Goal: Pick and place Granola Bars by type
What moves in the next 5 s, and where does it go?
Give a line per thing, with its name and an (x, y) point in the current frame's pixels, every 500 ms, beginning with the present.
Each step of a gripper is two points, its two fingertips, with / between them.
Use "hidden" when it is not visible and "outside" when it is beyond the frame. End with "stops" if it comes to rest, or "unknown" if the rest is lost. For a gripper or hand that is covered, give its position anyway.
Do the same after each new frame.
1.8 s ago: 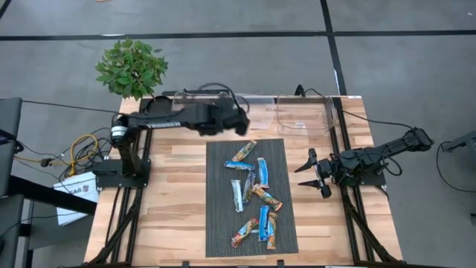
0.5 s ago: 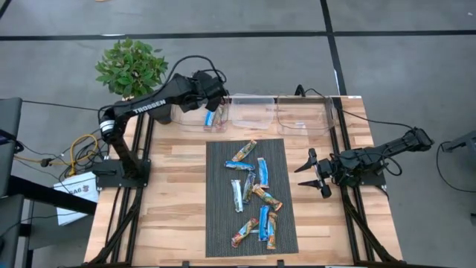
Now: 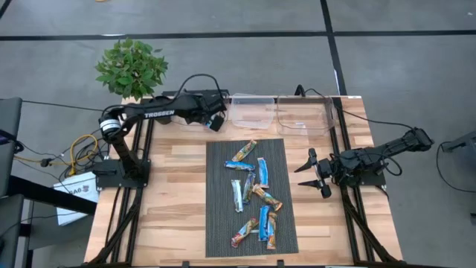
robot's left gripper: (204, 114)/(205, 115) (202, 114)/(203, 114) (201, 114)/(204, 115) (200, 113)/(205, 116) (211, 112)/(216, 115) (240, 128)/(241, 133) (243, 169)/(243, 175) (236, 202)/(237, 207) (226, 224)/(227, 230) (228, 228)/(229, 235) (240, 235)/(241, 241)

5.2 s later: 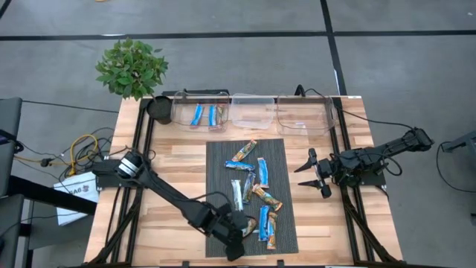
red and brown granola bar: (244, 232) (244, 232) (244, 232) (244, 230) (246, 220) (249, 209) (251, 199) (249, 191) (245, 143) hidden hidden
robot's left gripper: (241, 231)/(243, 239) (243, 229)/(247, 241) (244, 229)/(248, 242) (240, 225)/(243, 235) (244, 233)/(244, 234) (256, 227)/(256, 228) (258, 204)/(258, 206) (253, 192)/(253, 193) (247, 144)/(248, 144) (218, 107)/(218, 108) (203, 96)/(204, 96)

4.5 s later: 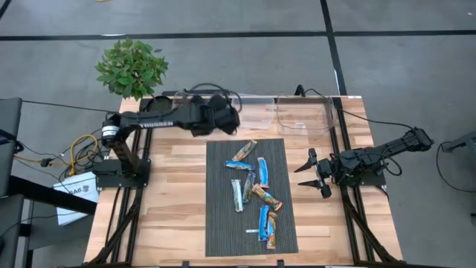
red and brown granola bar: hidden hidden hidden (207, 107) (206, 113) (205, 116) stops
robot's left gripper: (218, 107)/(218, 108) (203, 96)/(204, 96) (203, 98)/(204, 99) (204, 106)/(205, 106) (205, 116)/(206, 116) (204, 116)/(205, 116) (204, 115)/(208, 117) (204, 108)/(209, 111) (221, 114)/(225, 119) (241, 144)/(241, 150) (242, 142)/(241, 149)

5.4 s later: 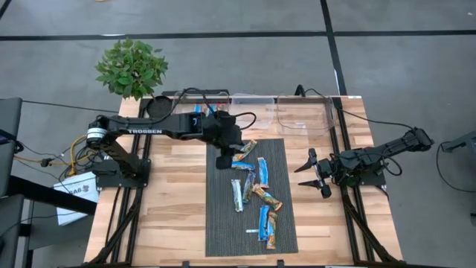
blue granola bar: (239, 165) (239, 165) (239, 165) (239, 165) (239, 165) (239, 165) (240, 164) (244, 148) (248, 116) (242, 98) (241, 96)
robot's left gripper: (244, 146)/(244, 153) (236, 156)/(235, 162) (238, 158)/(237, 164) (242, 158)/(240, 164) (243, 161)/(242, 167) (243, 163)/(242, 167) (242, 164)/(242, 164) (250, 151)/(250, 151) (251, 110)/(251, 110) (243, 96)/(243, 96) (242, 93)/(242, 93)

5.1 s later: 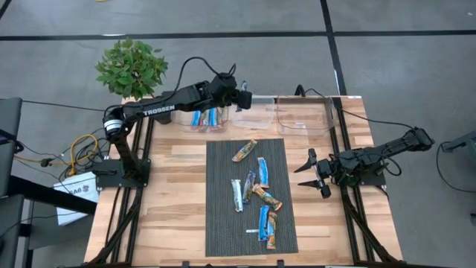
blue granola bar: (241, 96) (241, 101) (240, 105) (241, 109) (242, 112) stops
robot's left gripper: (242, 93)/(242, 93) (244, 101)/(244, 101) (240, 104)/(240, 104) (238, 105)/(241, 105) (242, 104)/(245, 105) (260, 106)/(263, 108) (277, 142)/(277, 146) (276, 174)/(275, 179) (262, 186)/(262, 191) (245, 181)/(247, 185) (239, 176)/(242, 179)

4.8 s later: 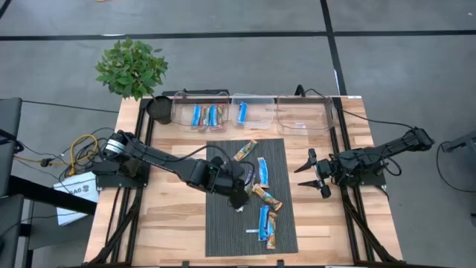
dark blue granola bar: (248, 188) (248, 188) (248, 188) (248, 188) (248, 188) (248, 188) (249, 188) (256, 182) (268, 172) (279, 152) (277, 146)
robot's left gripper: (238, 179)/(241, 183) (236, 172)/(240, 175) (247, 184)/(254, 188) (244, 183)/(253, 188) (245, 184)/(252, 189) (246, 188)/(253, 193) (248, 190)/(250, 192) (252, 189)/(253, 190) (269, 176)/(270, 177) (284, 151)/(285, 152) (278, 148)/(279, 149)

